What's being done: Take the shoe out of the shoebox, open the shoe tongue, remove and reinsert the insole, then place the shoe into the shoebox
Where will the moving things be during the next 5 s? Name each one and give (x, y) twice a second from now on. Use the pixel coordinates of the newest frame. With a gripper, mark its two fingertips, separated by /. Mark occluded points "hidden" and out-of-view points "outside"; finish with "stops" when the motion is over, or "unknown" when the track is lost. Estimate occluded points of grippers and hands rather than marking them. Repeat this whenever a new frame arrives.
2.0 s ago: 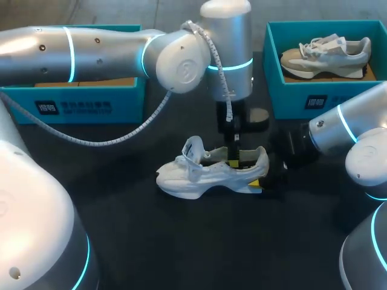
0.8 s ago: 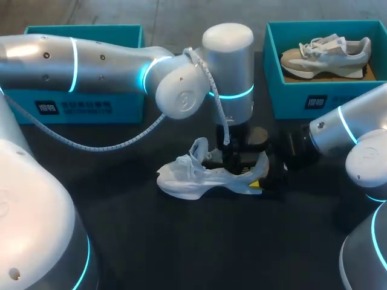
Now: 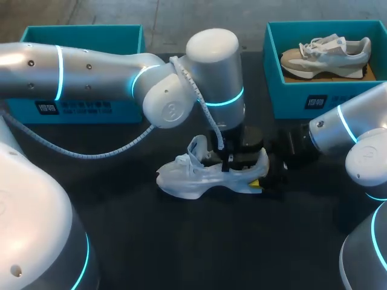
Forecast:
blue insole: (215, 175) (215, 175) (216, 173) (217, 171) (218, 168) (219, 166) stops
robot's left gripper: (233, 174)/(232, 175) (230, 169)/(229, 170) (229, 165)/(229, 165) (226, 160)/(226, 161) (223, 157)/(223, 157) (223, 153)/(223, 153) (230, 150)/(230, 150) (234, 151)/(234, 151) (235, 146)/(235, 156) (232, 136)/(232, 158) (231, 137)/(231, 160)

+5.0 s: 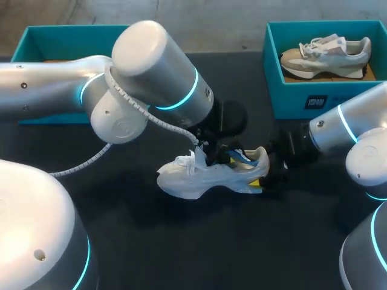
blue insole: (220, 166) (220, 166) (220, 166) (220, 166) (221, 164) (225, 159) (231, 151) (240, 141) (252, 128) (255, 122) (256, 121)
robot's left gripper: (231, 137)/(231, 160) (231, 141)/(230, 160) (233, 141)/(232, 158) (232, 141)/(232, 156) (233, 148)/(233, 150) (233, 143)/(233, 144) (236, 138)/(236, 139) (253, 128)/(253, 129) (270, 110)/(270, 111) (272, 105)/(272, 106) (273, 104)/(273, 105)

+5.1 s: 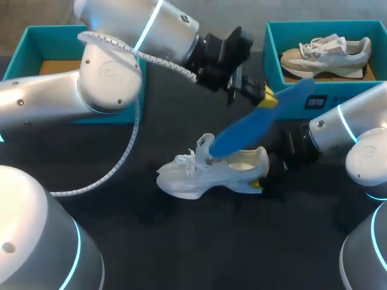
blue insole: (256, 120) (258, 109) (241, 102) (232, 94) (233, 84) (233, 79) (231, 81) (230, 84) (227, 91) (224, 97) (222, 101)
robot's left gripper: (276, 101)/(276, 102) (274, 84)/(275, 84) (249, 69)/(249, 69) (233, 61)/(233, 61) (232, 35)/(231, 35) (227, 34)/(226, 33) (227, 35)/(226, 34) (226, 40)/(225, 39) (224, 56)/(223, 56) stops

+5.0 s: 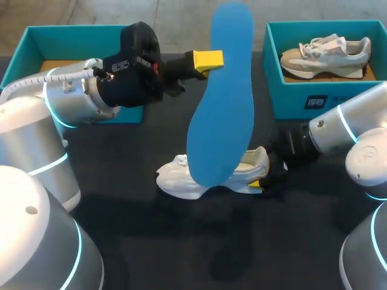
robot's right gripper: (251, 185)/(249, 164) (251, 186)/(249, 161) (250, 180)/(250, 154) (254, 173)/(255, 147) (258, 166)/(258, 140) (258, 163)/(258, 137) (255, 162)/(255, 134) (254, 161)/(254, 134) (253, 161)/(253, 134) (251, 157)/(252, 130) (238, 156)/(237, 131)

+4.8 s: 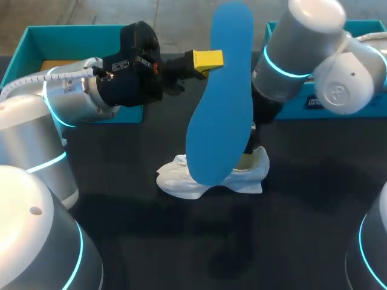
white sneaker: (213, 172) (213, 172) (212, 172) (212, 173) (212, 167) (214, 158) (214, 152) (214, 150) (213, 149) (213, 151) (214, 154)
robot's right gripper: (241, 153)/(241, 127) (233, 162)/(232, 139) (231, 161)/(231, 155) (230, 160)/(230, 159) (230, 152)/(231, 151) (232, 154)/(233, 153) (231, 152)/(232, 152) (231, 155)/(233, 155) (227, 151)/(228, 151) (225, 155)/(226, 155) (226, 157)/(227, 157)

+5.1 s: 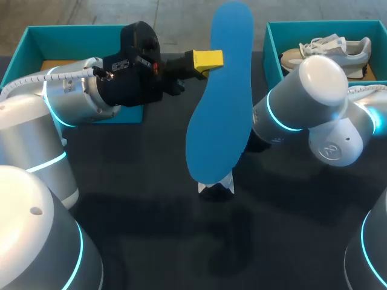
blue insole: (222, 100) (222, 100) (222, 100) (222, 100) (222, 100) (222, 100) (222, 100) (222, 100) (223, 100) (213, 93) (201, 85)
robot's left gripper: (224, 58)/(223, 57) (224, 58)/(223, 57) (224, 58)/(223, 57) (224, 58)/(223, 57) (224, 58)/(223, 57) (224, 58)/(223, 57) (224, 58)/(223, 57) (224, 58)/(223, 57) (224, 59)/(224, 58) (214, 66)/(214, 67) (197, 74)/(196, 75)
robot's right gripper: (226, 157)/(227, 157) (214, 148)/(234, 151) (218, 143)/(245, 146) (216, 128)/(239, 137) (236, 105)/(250, 121) (254, 84)/(259, 107) (260, 77)/(260, 102) stops

